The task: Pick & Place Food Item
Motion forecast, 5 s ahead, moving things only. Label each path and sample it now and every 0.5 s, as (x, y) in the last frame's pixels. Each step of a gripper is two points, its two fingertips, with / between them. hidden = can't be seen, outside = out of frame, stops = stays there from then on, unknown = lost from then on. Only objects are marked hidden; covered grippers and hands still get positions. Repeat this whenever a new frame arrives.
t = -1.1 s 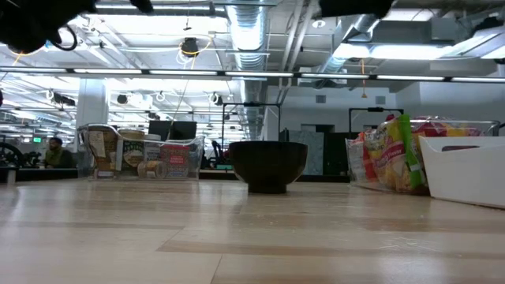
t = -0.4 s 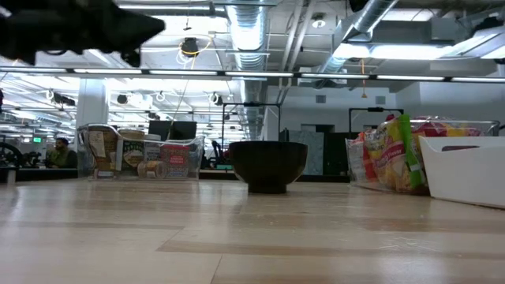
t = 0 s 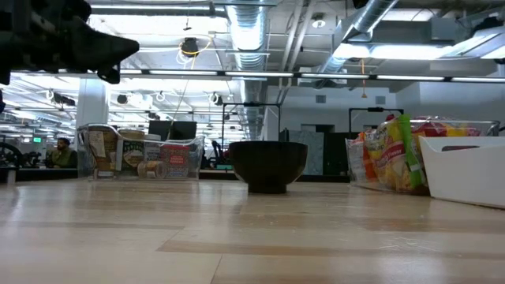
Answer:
robot's left gripper: (138, 45)/(138, 45) (130, 45)/(130, 45) (131, 53)/(131, 53) (131, 53)/(131, 53) (131, 53)/(131, 53) (131, 54)/(131, 54) (132, 60)/(132, 60) stops
robot's right gripper: outside outside outside (408, 3)/(399, 12) (418, 24)/(408, 31) (422, 51)/(411, 57) (402, 66)/(396, 72) (399, 68)/(394, 75) stops

